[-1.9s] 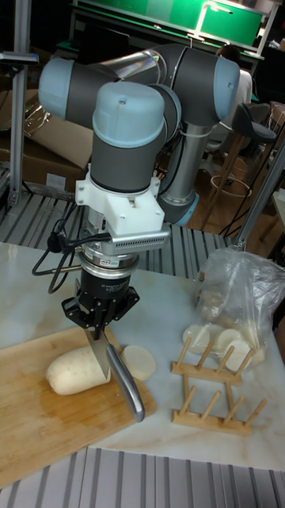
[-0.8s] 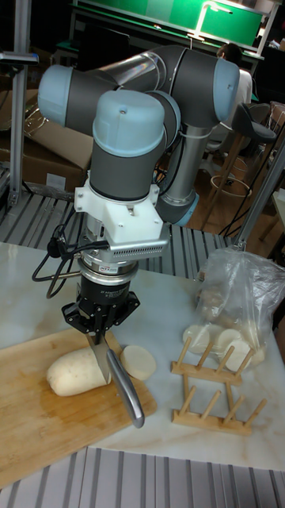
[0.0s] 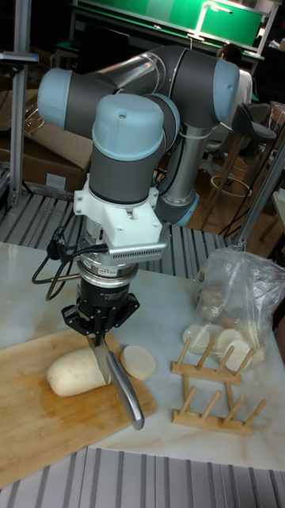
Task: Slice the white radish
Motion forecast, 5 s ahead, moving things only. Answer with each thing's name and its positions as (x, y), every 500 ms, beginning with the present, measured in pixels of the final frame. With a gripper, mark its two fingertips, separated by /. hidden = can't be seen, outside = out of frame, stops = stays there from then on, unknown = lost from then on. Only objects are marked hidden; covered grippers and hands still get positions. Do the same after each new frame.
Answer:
steel kitchen knife: (108, 365) (108, 366) (108, 367) (108, 369) (108, 371) (108, 373) (108, 375) (108, 376) (108, 376) stops
black two-finger gripper: (96, 346)/(99, 345) (96, 348)/(99, 347) (96, 349)/(99, 348) (96, 351)/(99, 350) (96, 353)/(100, 352) (97, 355)/(100, 355) (97, 357)/(100, 356) (97, 358)/(100, 357) (97, 359)/(100, 358) stops

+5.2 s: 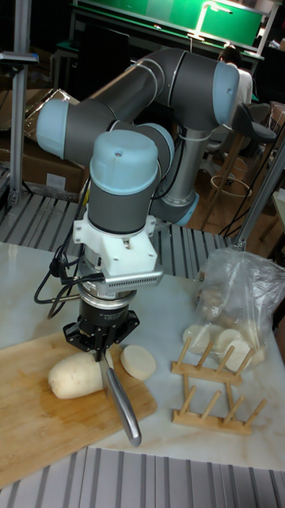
steel kitchen knife: (108, 379) (108, 380) (109, 382) (111, 386) (114, 390) (117, 394) (119, 398) stops
white radish: (81, 374) (81, 374) (82, 376) (84, 379) (86, 382) (89, 385) (90, 387) stops
black two-finger gripper: (97, 362)/(100, 361) (97, 362)/(100, 361) (96, 363)/(101, 362) (96, 364)/(104, 362) (95, 366)/(107, 362) (96, 366)/(109, 362) (98, 366)/(111, 362) (100, 365)/(114, 362) (102, 365)/(116, 362) stops

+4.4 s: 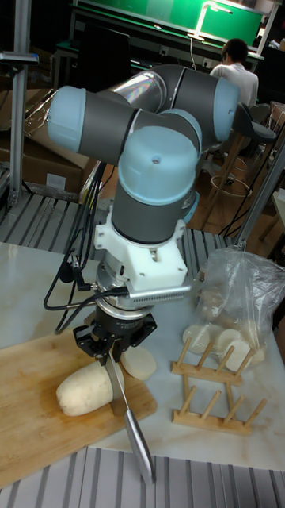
steel kitchen knife: (119, 398) (119, 398) (119, 398) (118, 397) (114, 395) (110, 392) (117, 392) (123, 391) (129, 390) (126, 390) (122, 389)
white radish: (90, 387) (90, 387) (90, 387) (89, 386) (86, 383) (83, 379) (88, 383) (92, 387) (97, 390) (95, 390) (92, 389)
black two-finger gripper: (103, 365)/(117, 362) (104, 365)/(116, 362) (104, 366)/(115, 363) (104, 364)/(113, 362) (102, 361)/(109, 359) (101, 358)/(105, 357) (103, 359)/(107, 358) (104, 360)/(108, 358) (106, 362)/(110, 359) (103, 362)/(107, 360) (99, 362)/(103, 360)

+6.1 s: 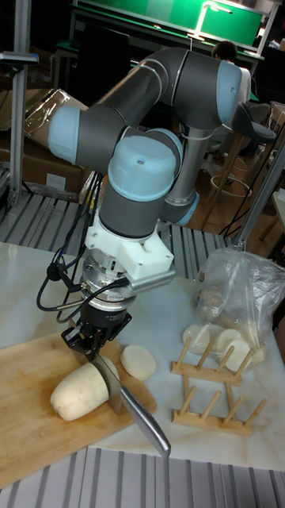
steel kitchen knife: (115, 387) (117, 384) (120, 382) (121, 381) (120, 381) (119, 382) (119, 381) (118, 380) (117, 382) (118, 390) (120, 402)
white radish: (85, 388) (88, 383) (91, 377) (92, 375) (91, 376) (91, 376) (91, 376) (90, 376) (89, 379) (90, 385) (94, 393)
black two-finger gripper: (90, 360)/(94, 358) (94, 355)/(98, 353) (98, 351)/(102, 349) (100, 349)/(104, 347) (100, 350)/(104, 348) (100, 351)/(104, 349) (99, 350)/(103, 349) (98, 349)/(102, 348) (97, 352)/(101, 350) (97, 354)/(102, 352) (98, 355)/(106, 353)

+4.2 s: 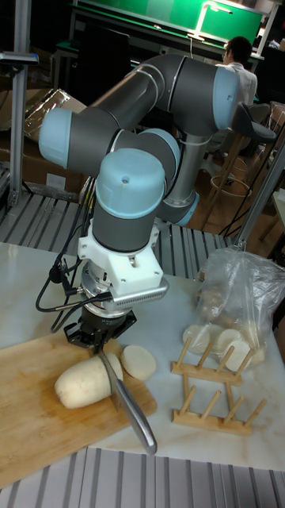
steel kitchen knife: (117, 383) (119, 395) (120, 402) (121, 401) (121, 401) (120, 400) (120, 399) (119, 398) (118, 397) stops
white radish: (88, 381) (92, 388) (94, 393) (94, 392) (94, 392) (94, 392) (93, 391) (92, 389) (90, 387) (88, 385) (86, 383)
black two-finger gripper: (96, 354)/(100, 352) (97, 354)/(104, 352) (99, 356)/(107, 354) (102, 359)/(112, 356) (105, 365)/(114, 363) (109, 374)/(115, 372) (109, 375)/(114, 373) (108, 374)/(112, 372) (106, 373)/(111, 371) (105, 372)/(110, 370) (104, 371)/(109, 369)

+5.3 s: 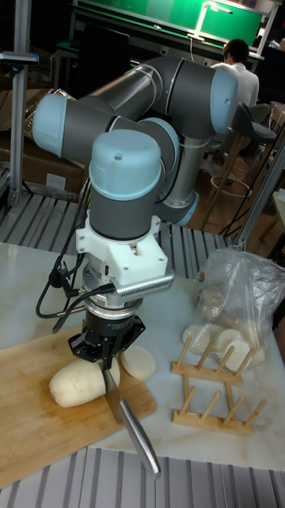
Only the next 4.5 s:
steel kitchen knife: (117, 396) (116, 397) (116, 397) (116, 395) (112, 395) (109, 396) (111, 399) (114, 403) (122, 403) (130, 403)
white radish: (84, 382) (83, 381) (83, 380) (82, 379) (77, 376) (71, 375) (67, 377) (62, 378) stops
black two-finger gripper: (104, 370)/(108, 369) (103, 373)/(107, 371) (102, 374)/(107, 372) (102, 372)/(106, 371) (98, 371)/(103, 370) (97, 372)/(102, 370) (101, 374)/(105, 373) (104, 377)/(108, 376) (112, 377)/(116, 375) (119, 376)/(124, 375)

